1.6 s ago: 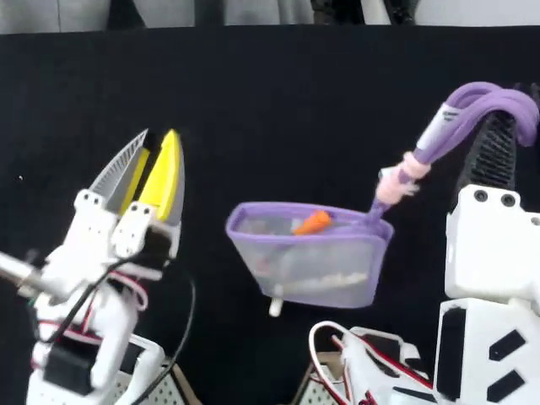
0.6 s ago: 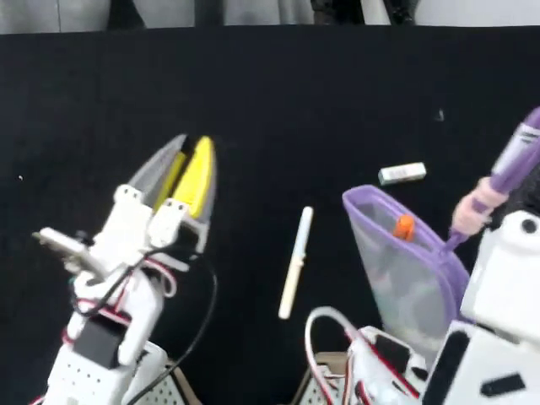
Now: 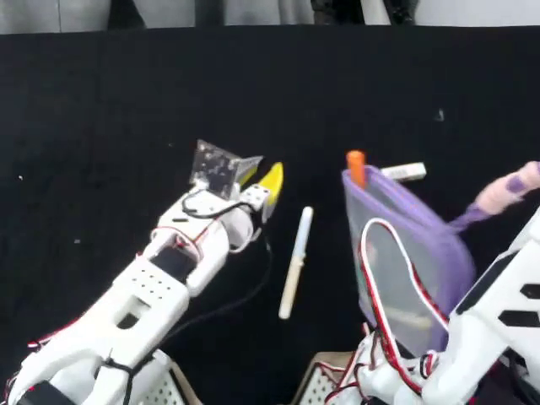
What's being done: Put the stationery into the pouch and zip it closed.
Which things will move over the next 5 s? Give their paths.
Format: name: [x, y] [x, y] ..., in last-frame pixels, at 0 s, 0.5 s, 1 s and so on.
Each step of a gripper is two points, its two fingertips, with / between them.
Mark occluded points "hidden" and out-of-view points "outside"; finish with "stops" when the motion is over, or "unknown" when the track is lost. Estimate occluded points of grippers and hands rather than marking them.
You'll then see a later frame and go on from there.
purple mesh zipper pouch: [407, 260] [371, 229] [343, 207] [348, 219] [386, 232] [401, 242] [381, 236] [358, 243] [335, 249] [320, 256] [310, 263]
orange-capped pen: [364, 201] [380, 169] [392, 164] [392, 265] [408, 288] [423, 283] [403, 253] [376, 222] [350, 191] [329, 183] [314, 188]
cream and white pen: [296, 262] [296, 262] [297, 263] [301, 264] [330, 270] [337, 272] stops
left gripper: [262, 157]/[280, 163] [208, 131]/[225, 130] [164, 110]/[181, 105] [164, 110]/[181, 105] [163, 108]/[180, 103] [162, 105]/[180, 101] [162, 106]/[180, 101] [162, 106]/[180, 102] [163, 106]/[180, 102] [170, 96]/[195, 89] [198, 99]/[234, 89]
right gripper: outside outside [537, 38]/[538, 38] [525, 35]/[538, 35] [538, 40]/[538, 42] outside outside outside [427, 156]/[450, 147] [431, 202]/[453, 194] [432, 272]/[453, 264]

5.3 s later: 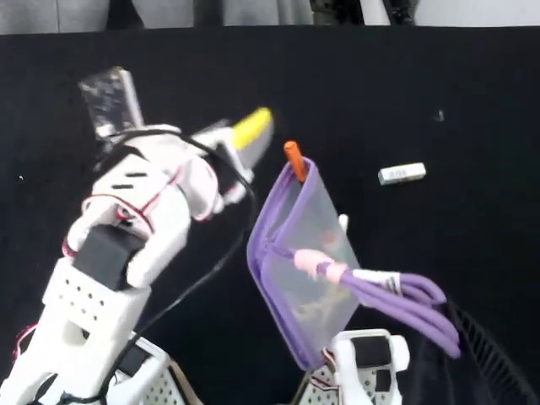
orange-capped pen: [306, 190] [309, 192] [309, 192] [309, 192] [308, 192] [307, 194] [301, 197] [295, 200] [290, 202] [303, 215] [309, 225]
left gripper: [229, 121]/[268, 109] [287, 149]/[317, 138] [278, 144]/[312, 131] [276, 142]/[312, 130] [279, 150]/[311, 141] [283, 154]/[315, 147] [278, 155]/[301, 150] [271, 155]/[292, 154] [264, 157]/[286, 157] [282, 181]/[310, 188] [291, 192]/[330, 207]
right gripper: [426, 307]/[447, 300] [424, 327]/[444, 321] [426, 330]/[445, 325] [425, 331]/[445, 325] [424, 328]/[443, 323] [424, 327]/[443, 322] [422, 327]/[441, 322] [416, 319]/[435, 314] [410, 311]/[429, 306] stops

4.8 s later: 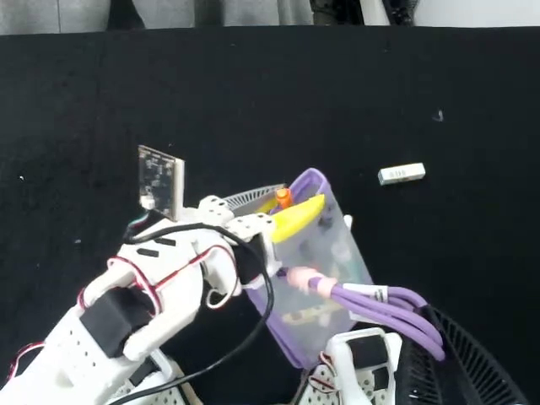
purple mesh zipper pouch: [307, 270] [306, 269] [307, 269] [331, 275] [342, 279] [348, 281] [353, 283] stops
orange-capped pen: [304, 218] [318, 237] [324, 244] [346, 248] [355, 255] [359, 262] [365, 267] stops
cream and white pen: [338, 272] [338, 272] [338, 272] [338, 272] [337, 272] [336, 272] [335, 272] [335, 271] [333, 270] [330, 267] [328, 237]
left gripper: [284, 185]/[324, 195] [301, 202]/[340, 225] [173, 136]/[214, 134] [177, 134]/[213, 125] [233, 162]/[262, 157] [292, 193]/[312, 193] [320, 211]/[338, 212] [336, 224]/[354, 225] [338, 227]/[352, 228] [338, 225]/[350, 226] [332, 187]/[345, 188]
right gripper: [409, 309]/[429, 304] [408, 309]/[428, 304] [429, 305]/[448, 300] [475, 312]/[496, 308] [492, 330]/[513, 329] [501, 350]/[521, 352] [504, 343]/[524, 346] [504, 332]/[525, 336] stops

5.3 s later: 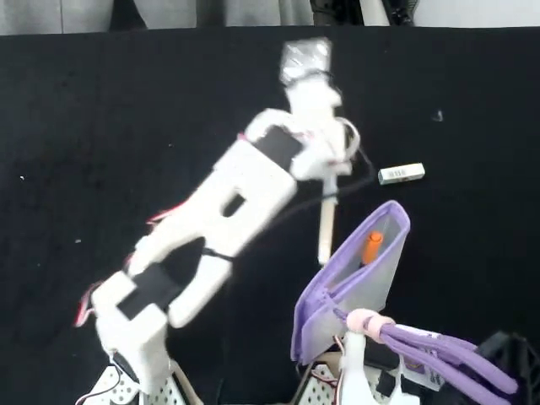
purple mesh zipper pouch: [350, 282] [350, 282] [344, 279] [344, 279] [345, 279] [340, 279] [332, 279] [332, 279] [332, 280] [332, 280] [354, 285]
orange-capped pen: [364, 265] [363, 266] [359, 262] [359, 262] [359, 262] [353, 260] [344, 258] [343, 261] [342, 264] [342, 264] [363, 275]
cream and white pen: [329, 196] [256, 101] [305, 181] [339, 224] [343, 225] [344, 203] [341, 215] hidden hidden hidden hidden
left gripper: [326, 139]/[340, 140] [226, 29]/[247, 24] [277, 87]/[307, 90] [321, 143]/[348, 149] [329, 155]/[356, 168] [328, 136]/[354, 149] [326, 150]/[351, 165] [296, 143]/[327, 160] [266, 136]/[303, 156] [275, 110]/[307, 115] [356, 179]/[379, 189]
right gripper: [496, 333]/[518, 336] [494, 352]/[516, 354] [483, 359]/[502, 362] [481, 368]/[501, 370] stops

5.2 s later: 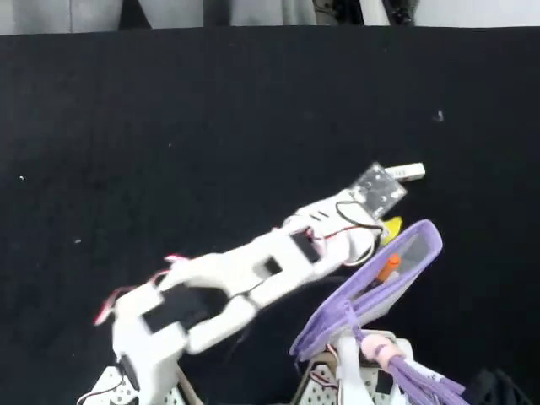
purple mesh zipper pouch: [368, 289] [357, 284] [346, 279] [342, 277] [342, 277] [342, 277] [343, 278] [348, 283] [345, 278] stops
orange-capped pen: [377, 282] [366, 273] [354, 265] [349, 262] [349, 262] [349, 262] [350, 262] [358, 270] [354, 262] stops
white and green eraser: [402, 173] [402, 173] [402, 173] hidden hidden hidden [388, 169] [388, 169] [385, 166] [381, 163] [381, 160]
left gripper: [381, 207]/[400, 219] [382, 193]/[400, 208] [383, 180]/[399, 197] [386, 171]/[398, 191] [388, 166]/[396, 188] [391, 160]/[394, 185] [381, 165]/[386, 182] [390, 163]/[393, 181] [393, 160]/[388, 179] [370, 160]/[365, 173] [365, 156]/[359, 170]
right gripper: [481, 370]/[500, 370] [476, 370]/[495, 370] [470, 370]/[489, 370] [468, 370]/[487, 369] stops

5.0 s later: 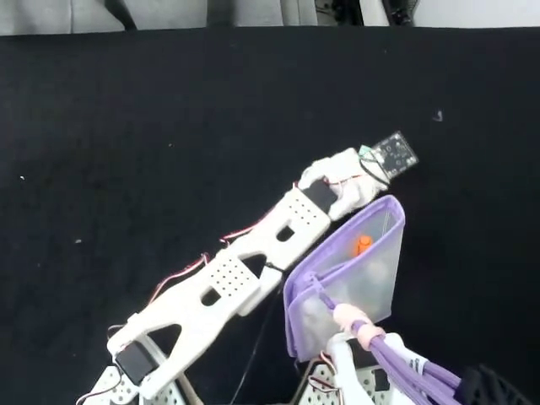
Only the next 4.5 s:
purple mesh zipper pouch: [345, 277] [345, 277] [344, 276] [342, 275] [354, 280] [381, 293] [409, 329] [415, 334] [419, 336] [415, 326]
orange-capped pen: [354, 262] [354, 262] [352, 260] [351, 259] [363, 265] [391, 278] [432, 345] [433, 351] [433, 354] [425, 335]
left gripper: [365, 156]/[359, 170] [354, 151]/[350, 164] [320, 128]/[321, 139] [280, 103]/[287, 110] [273, 104]/[283, 110] [251, 89]/[263, 94] [252, 90]/[264, 95] [214, 85]/[227, 88] [150, 84]/[164, 85] [106, 83]/[121, 82]
right gripper: [467, 366]/[485, 365] [467, 366]/[485, 365] [463, 361]/[482, 359] [459, 354]/[478, 351] [462, 356]/[480, 353] outside outside outside outside [508, 385]/[532, 385]

